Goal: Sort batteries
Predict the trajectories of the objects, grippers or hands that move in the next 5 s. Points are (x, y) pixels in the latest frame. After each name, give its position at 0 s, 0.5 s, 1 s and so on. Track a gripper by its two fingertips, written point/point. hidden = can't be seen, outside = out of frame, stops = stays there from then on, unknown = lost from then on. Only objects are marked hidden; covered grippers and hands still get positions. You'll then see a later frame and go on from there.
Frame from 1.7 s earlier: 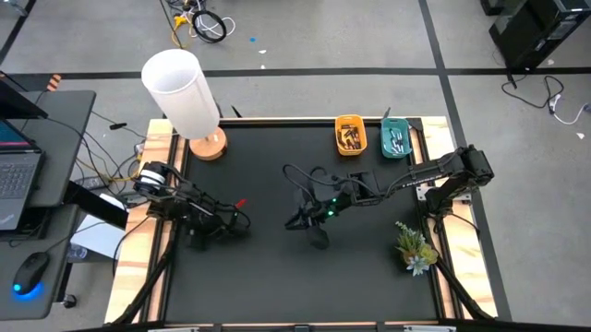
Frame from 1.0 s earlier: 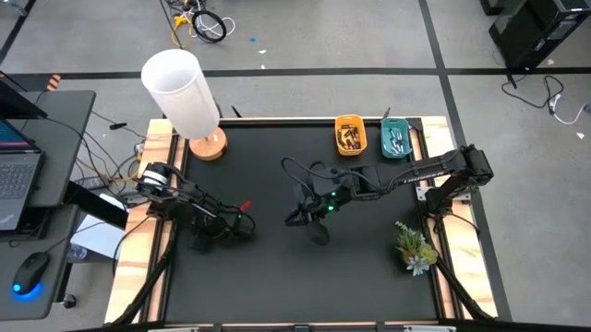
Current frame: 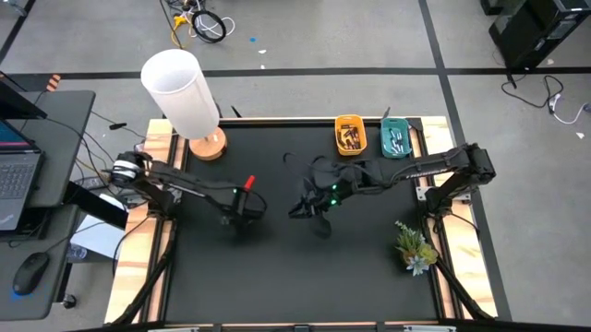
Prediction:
small battery: hidden hidden hidden (301, 177) (301, 177) (302, 176) (302, 176) hidden hidden hidden (395, 145)
left gripper: (261, 217)/(262, 213) (273, 205)/(273, 201) (287, 192)/(287, 188) (300, 182)/(300, 177) (301, 182)/(301, 177) (302, 183)/(301, 177) (302, 184)/(300, 177) (298, 187)/(294, 178) (301, 185)/(297, 177) (303, 184)/(299, 176) (290, 178)/(286, 171)
right gripper: (289, 217)/(288, 213) (304, 198)/(304, 193) (310, 185)/(310, 178) (303, 180)/(303, 171) (301, 179)/(302, 171) (300, 177)/(300, 171) (307, 171)/(306, 166) (345, 150)/(342, 145) (370, 141)/(368, 136) (389, 142)/(385, 136) (388, 137)/(383, 129)

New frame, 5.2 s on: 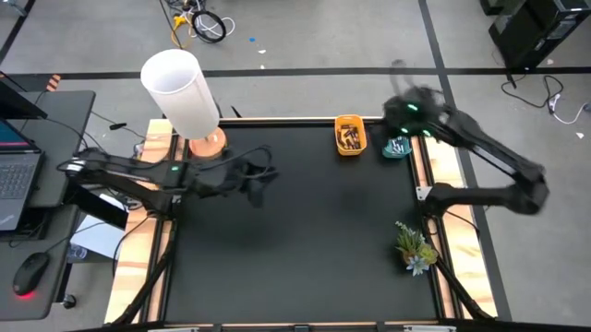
left gripper: (280, 174)/(275, 168) (250, 169)/(248, 166) (240, 162)/(237, 158) (230, 155)/(227, 150) (225, 157)/(223, 152) (222, 158)/(219, 153) (223, 160)/(220, 155) (230, 171)/(228, 168) stops
right gripper: (386, 133)/(382, 125) (386, 146)/(388, 140) (393, 143)/(397, 137) (399, 140)/(405, 133) (402, 137)/(409, 130) (398, 136)/(409, 127) (400, 135)/(407, 129) (392, 141)/(395, 137) stops

